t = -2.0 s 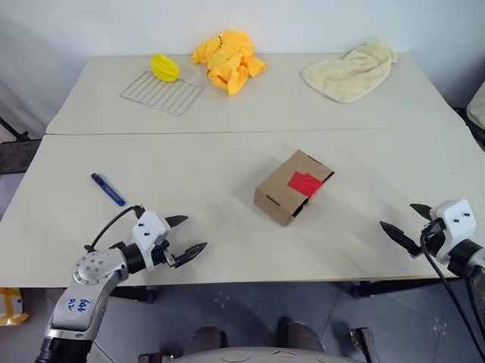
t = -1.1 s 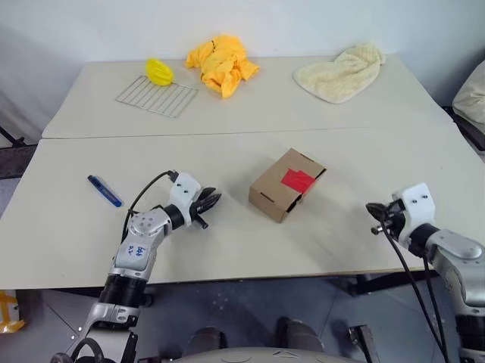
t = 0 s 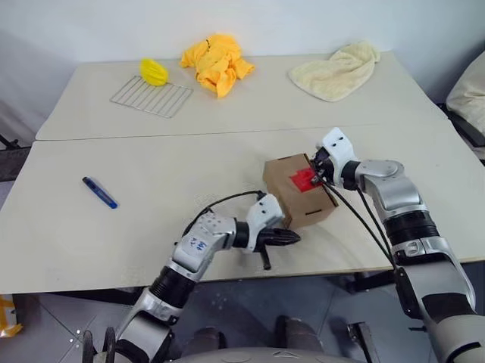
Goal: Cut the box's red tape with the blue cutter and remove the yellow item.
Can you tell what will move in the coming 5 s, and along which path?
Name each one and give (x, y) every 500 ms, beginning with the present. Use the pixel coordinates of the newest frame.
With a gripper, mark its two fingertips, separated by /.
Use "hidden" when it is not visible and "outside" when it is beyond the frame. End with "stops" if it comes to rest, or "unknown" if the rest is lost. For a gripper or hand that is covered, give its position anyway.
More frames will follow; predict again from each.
left gripper: (299, 237)/(301, 239) (320, 232)/(321, 234) (287, 229)/(288, 231) (233, 190)/(234, 192) (255, 162)/(257, 164) (257, 177)/(258, 180) (257, 187)/(258, 190) (243, 182)/(248, 189) (203, 172)/(219, 185) (141, 157)/(177, 165) (79, 163)/(117, 157)
right gripper: (309, 163)/(311, 160) (292, 158)/(293, 156) (331, 132)/(333, 129) (355, 194)/(356, 191) (328, 215)/(330, 213) (327, 207)/(329, 205) (330, 216)/(333, 213) (348, 215)/(352, 211) (365, 198)/(371, 190) (343, 191)/(358, 163) (327, 185)/(340, 155)

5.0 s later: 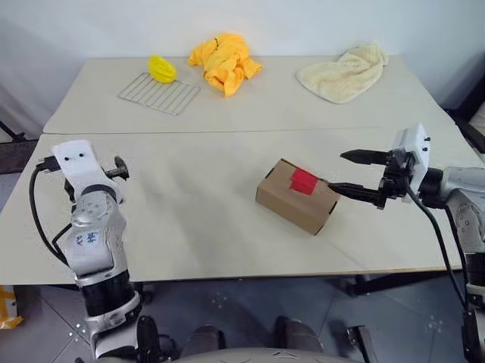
blue cutter: hidden hidden hidden hidden hidden hidden (161, 197) (214, 241) (221, 243) (220, 247) (218, 250)
left gripper: (79, 163)/(117, 157) (78, 185)/(112, 170) (88, 199)/(120, 183) (94, 204)/(120, 189) (99, 200)/(115, 192) (104, 197)/(110, 194) (145, 207)/(148, 209) (197, 245)/(198, 250) (205, 241)/(205, 246) (203, 244)/(203, 250) (201, 247)/(201, 252)
right gripper: (327, 185)/(340, 155) (319, 188)/(331, 160) (319, 189)/(331, 160) (320, 189)/(331, 160) (320, 189)/(332, 161) (320, 190)/(333, 161) (318, 185)/(330, 154) (296, 198)/(304, 167) (255, 232)/(255, 222) (236, 247)/(236, 243) (235, 250)/(236, 247)

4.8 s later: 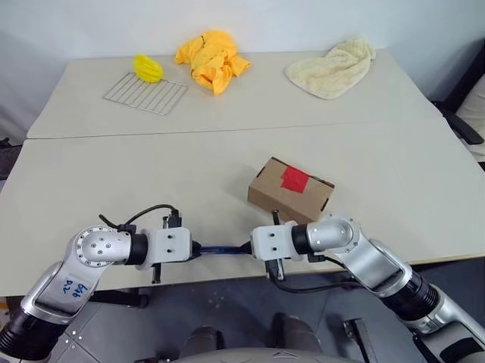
blue cutter: (218, 250) (218, 250) (219, 227) (220, 205) (228, 175) (230, 171) (232, 166) (248, 148) (284, 123) (301, 134) (318, 146)
left gripper: (202, 247)/(202, 252) (201, 247)/(201, 252) (202, 226)/(202, 232) (202, 206)/(204, 211) (209, 178)/(211, 183) (210, 173)/(212, 179) (210, 169)/(212, 175) (186, 163)/(200, 180) (174, 169)/(196, 193) (221, 172)/(233, 187) (268, 176)/(271, 181)
right gripper: (240, 250)/(241, 247) (227, 250)/(227, 247) (234, 230)/(238, 217) (241, 210)/(248, 188) (240, 186)/(252, 160) (236, 177)/(243, 160) (233, 168)/(235, 161) (256, 149)/(257, 144) (298, 124)/(300, 120) (314, 136)/(316, 132) (331, 148)/(332, 144)

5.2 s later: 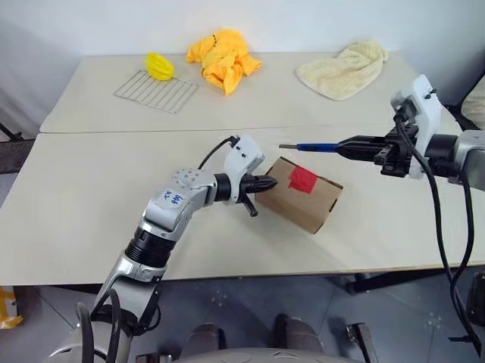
blue cutter: (321, 147) (333, 162) (330, 161) (324, 158) (324, 157) (326, 157) (325, 151) (325, 155) (325, 159) stops
right gripper: (335, 150)/(336, 145) (348, 164)/(349, 160) (345, 163)/(346, 159) (339, 160)/(341, 156) (339, 159)/(341, 155) (341, 159)/(342, 155) (339, 153)/(341, 149) (339, 157)/(340, 152) (339, 160)/(340, 155) stops

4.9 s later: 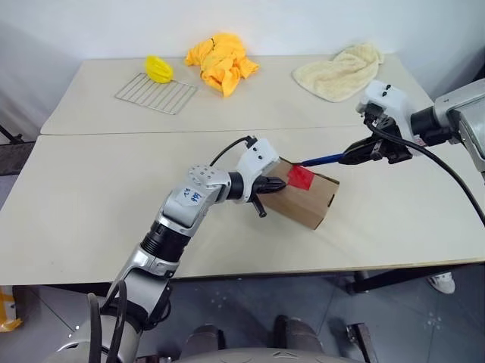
cardboard box with red tape: (296, 193) (293, 193) (294, 193) (293, 192) (297, 193) (301, 195) (300, 195) (298, 197) (296, 199) (297, 202) (299, 204)
blue cutter: (323, 160) (318, 159) (321, 163) (316, 160) (321, 161) (328, 165) (326, 169) (326, 172) (329, 177) (349, 192) (374, 183)
left gripper: (285, 182)/(286, 185) (284, 181)/(285, 184) (287, 181)/(287, 184) (287, 180)/(288, 183) (289, 179)/(290, 182) (291, 178)/(292, 181) (291, 177)/(292, 180) (292, 174)/(293, 177) (294, 173)/(295, 176) (297, 173)/(298, 176) (299, 171)/(300, 174)
right gripper: (338, 162)/(338, 157) (333, 160)/(333, 157) (340, 170)/(340, 166) (334, 166)/(334, 162) (342, 166)/(342, 162) (352, 172)/(351, 168) (349, 176)/(349, 173) (348, 180)/(348, 177) (350, 186)/(350, 182) (376, 201)/(376, 197) (403, 194)/(403, 190)

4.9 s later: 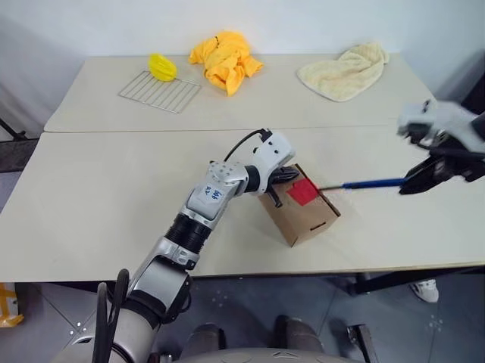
blue cutter: (368, 184) (395, 178) (390, 183) (385, 188) (382, 191) (382, 191) hidden (382, 191) stops
left gripper: (299, 171)/(299, 174) (302, 172)/(303, 175) (283, 167)/(284, 170) (263, 161)/(264, 164) (251, 174)/(252, 177) (272, 195)/(272, 198) (277, 197)/(277, 200) (278, 188)/(278, 191) (285, 170)/(285, 172) (294, 177)/(294, 179) (299, 186)/(299, 189)
right gripper: (399, 194)/(399, 190) (416, 197)/(417, 193) (394, 187)/(399, 180) (372, 177)/(382, 167) (348, 182)/(353, 176) (335, 195)/(336, 191) (329, 201)/(330, 198) (329, 197)/(332, 193) (338, 181)/(347, 174) (333, 191)/(352, 183) (333, 210)/(357, 200)

